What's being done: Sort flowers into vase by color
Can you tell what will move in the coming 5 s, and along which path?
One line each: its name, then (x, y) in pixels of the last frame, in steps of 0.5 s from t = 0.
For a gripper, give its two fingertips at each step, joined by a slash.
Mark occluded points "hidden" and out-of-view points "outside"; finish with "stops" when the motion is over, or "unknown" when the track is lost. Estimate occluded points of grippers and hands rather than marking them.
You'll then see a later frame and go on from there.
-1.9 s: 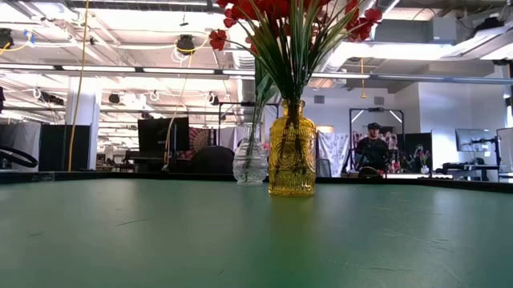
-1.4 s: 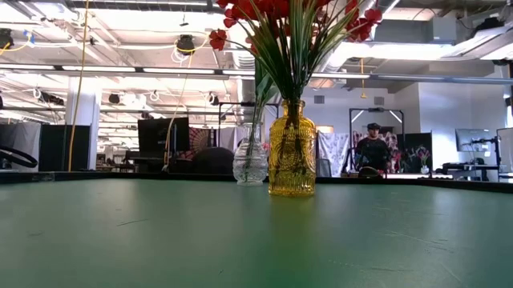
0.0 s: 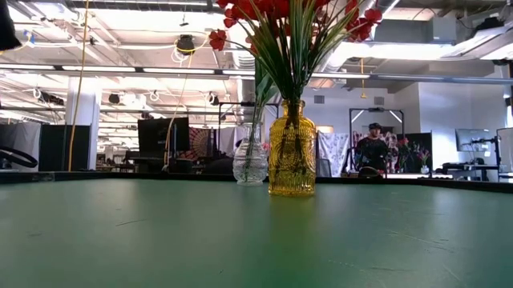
blue flower bunch: hidden hidden hidden hidden hidden (56, 2) (64, 2) (69, 2) (71, 1) (74, 2) (75, 2)

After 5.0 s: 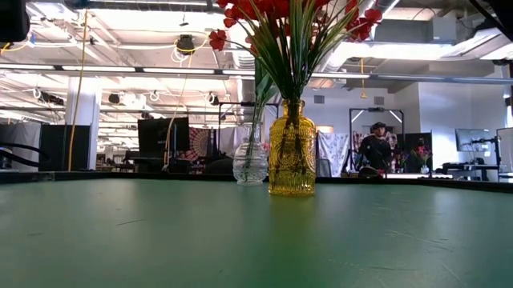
blue flower bunch: (75, 2) (75, 2) (75, 2) (75, 5) (69, 9) (60, 8) (57, 7) (55, 7) (52, 9) (48, 11) (47, 12)

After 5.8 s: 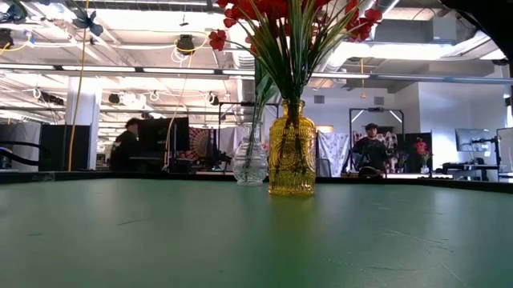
blue flower bunch: (45, 12) (44, 12) (44, 13) (43, 13) (46, 13) (49, 14) (52, 14) (58, 14) (66, 14) (80, 14) (91, 15)

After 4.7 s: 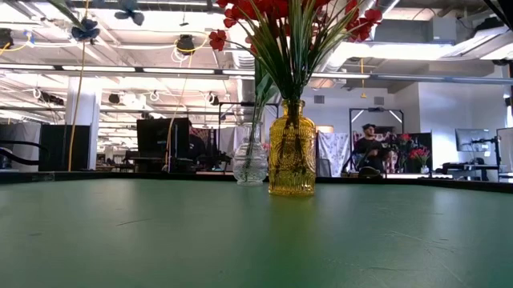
blue flower bunch: (85, 14) (94, 16) (110, 14) (124, 3) stops
robot's right gripper: outside outside outside outside outside outside outside outside outside outside/(395, 20) (392, 52)/(391, 70)

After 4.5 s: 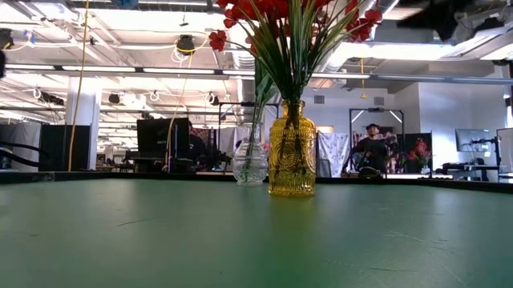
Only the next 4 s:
robot's left gripper: outside outside (132, 28)/(132, 28) (130, 58)/(130, 58) (126, 62)/(126, 62) (120, 100)/(120, 100) stops
robot's right gripper: (398, 1)/(396, 23) (393, 55)/(392, 72) (392, 84)/(389, 92) (393, 94)/(393, 96) (394, 94)/(394, 94) (397, 108)/(396, 109) stops

